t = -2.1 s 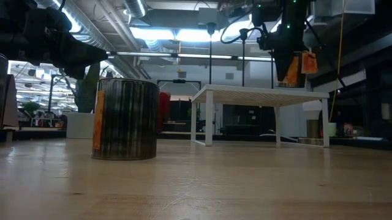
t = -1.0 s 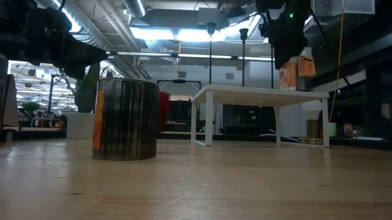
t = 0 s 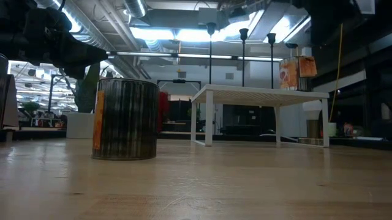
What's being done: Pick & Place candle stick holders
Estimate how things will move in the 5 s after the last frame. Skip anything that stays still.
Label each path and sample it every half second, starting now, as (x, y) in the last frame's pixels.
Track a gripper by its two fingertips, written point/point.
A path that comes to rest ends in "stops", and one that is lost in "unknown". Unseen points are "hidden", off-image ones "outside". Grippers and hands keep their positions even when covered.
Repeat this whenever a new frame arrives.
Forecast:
robot's right gripper: (313, 45)/(318, 46) (324, 79)/(325, 79) (331, 88)/(332, 88) (320, 85)/(320, 85) (308, 81)/(309, 81) (305, 82)/(305, 82) (301, 80)/(303, 80) (300, 79)/(302, 79) (300, 80)/(301, 80) (301, 82)/(302, 82) (299, 76)/(300, 76)

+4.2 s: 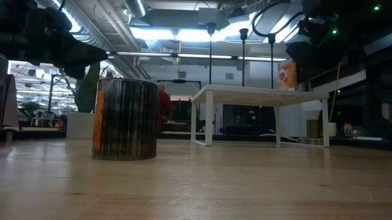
robot's right gripper: (300, 81)/(302, 80) (301, 82)/(302, 81) (302, 81)/(303, 81) (301, 83)/(302, 84) (299, 76)/(297, 86) (283, 79)/(278, 91) (260, 102)/(256, 108) (169, 103)/(189, 105) (133, 111)/(169, 108) (127, 114)/(165, 112) (126, 115)/(164, 113)

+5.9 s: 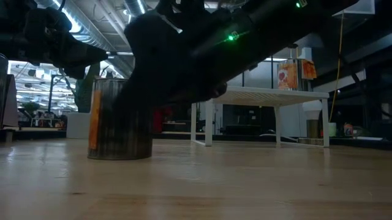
ribbed tin can with orange strip: (121, 119) (107, 118) (104, 118) (102, 117) (100, 117) (101, 113) (114, 69) (129, 34) (150, 27) (189, 25) (214, 33)
robot's right gripper: (117, 109)/(154, 106) (97, 95)/(136, 101) (88, 98)/(126, 109) (81, 100)/(121, 117) (78, 98)/(118, 115) (88, 101)/(122, 113) (92, 61)/(129, 79) (114, 14)/(148, 39) (134, 9)/(168, 32) (172, 4)/(202, 23) (202, 19)/(229, 32)

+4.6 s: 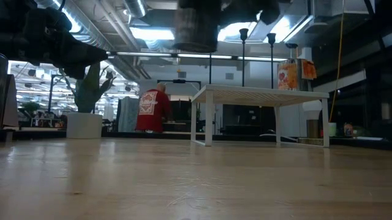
ribbed tin can with orange strip: (197, 24) (219, 35) (225, 33) (236, 40) (245, 52) (255, 67) (258, 72) (258, 72) (257, 72) stops
robot's right gripper: (182, 6)/(210, 24) (204, 24)/(232, 37) (212, 24)/(238, 35) (222, 31)/(248, 40) (232, 47)/(257, 51) (241, 64)/(266, 67) (246, 68)/(272, 71) (245, 69)/(272, 72) (242, 66)/(271, 70) (240, 60)/(268, 62) (241, 47)/(269, 49)

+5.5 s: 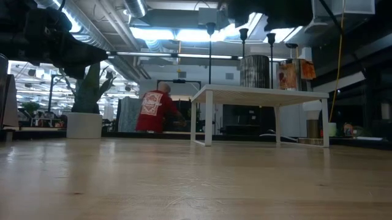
robot's right gripper: (236, 28)/(265, 31) (219, 10)/(248, 15) (183, 1)/(207, 15) outside/(157, 17) outside/(123, 35) (67, 4)/(104, 45) (30, 9)/(84, 51) outside/(21, 64) outside/(30, 78) outside/(28, 82) outside

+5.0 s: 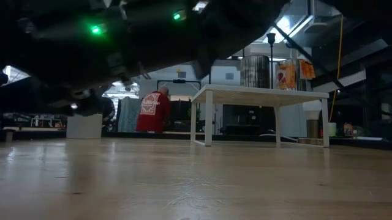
tin can with pale printed label: hidden hidden hidden hidden (6, 116) (19, 114) (44, 97) (90, 65) (139, 43) (172, 32) (190, 26)
robot's right gripper: outside outside outside outside outside/(27, 96) outside/(40, 100) (7, 65)/(68, 84) (63, 40)/(108, 55) (118, 22)/(153, 30) (156, 17)/(188, 22) (176, 11)/(206, 14)

